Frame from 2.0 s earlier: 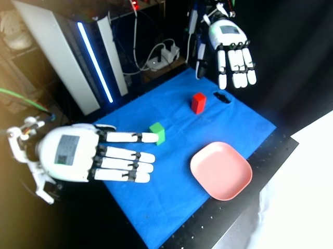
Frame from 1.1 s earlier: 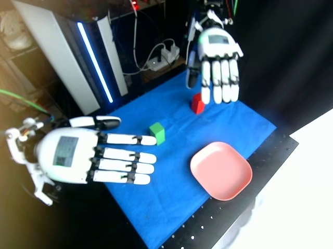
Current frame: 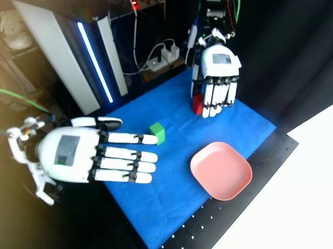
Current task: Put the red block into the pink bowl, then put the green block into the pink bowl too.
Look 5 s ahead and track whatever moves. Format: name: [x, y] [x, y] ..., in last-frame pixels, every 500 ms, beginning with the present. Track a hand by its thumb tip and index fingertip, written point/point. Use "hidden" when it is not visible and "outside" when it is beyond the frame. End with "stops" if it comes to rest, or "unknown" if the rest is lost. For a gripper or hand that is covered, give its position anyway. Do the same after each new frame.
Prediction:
red block: [199, 104] [200, 105] [199, 103] [215, 108] [225, 128] [224, 147] [221, 152] [218, 154] [215, 156] stops
left robot hand: [122, 123]/[158, 140] [122, 124]/[158, 141] [122, 125]/[158, 141] [124, 126]/[159, 141] [125, 127]/[161, 144] [128, 129]/[163, 145] [132, 127]/[167, 138] [135, 123]/[171, 129] [139, 120]/[176, 121] [144, 122]/[177, 124] [149, 124]/[176, 130]
right robot hand: [194, 98]/[205, 117] [196, 99]/[203, 110] [194, 96]/[201, 109] [209, 99]/[219, 111] [219, 119]/[229, 134] [218, 137]/[228, 155] [215, 131]/[229, 149] [211, 117]/[231, 137] [207, 104]/[233, 124] [207, 96]/[238, 113] [208, 90]/[245, 102]

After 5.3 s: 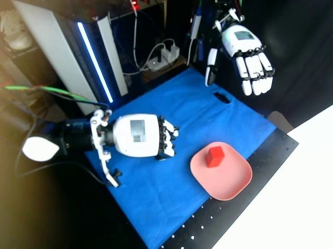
left robot hand: [152, 126]/[176, 134] [152, 127]/[171, 135] [151, 128]/[177, 134] [153, 127]/[185, 132] [156, 124]/[180, 129] [160, 121]/[182, 126] [162, 127]/[184, 132] [172, 134]/[193, 140] [193, 150]/[213, 155] [212, 163]/[230, 167] [220, 160]/[244, 164]
right robot hand: [208, 86]/[248, 95] [209, 87]/[245, 97] [209, 88]/[243, 98] [209, 88]/[243, 98] [213, 89]/[249, 98] [218, 89]/[255, 98] [216, 90]/[253, 99] [213, 90]/[252, 101] [214, 91]/[252, 102] [214, 93]/[251, 104] [213, 93]/[249, 105]

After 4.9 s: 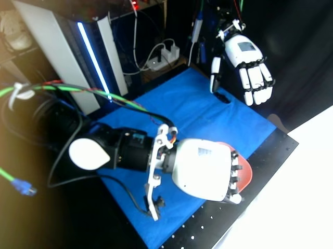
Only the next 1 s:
left robot hand: [220, 161]/[235, 165] [221, 156]/[277, 156] [181, 136]/[237, 154]
right robot hand: [213, 93]/[249, 105] [213, 93]/[250, 105] [208, 88]/[250, 96]

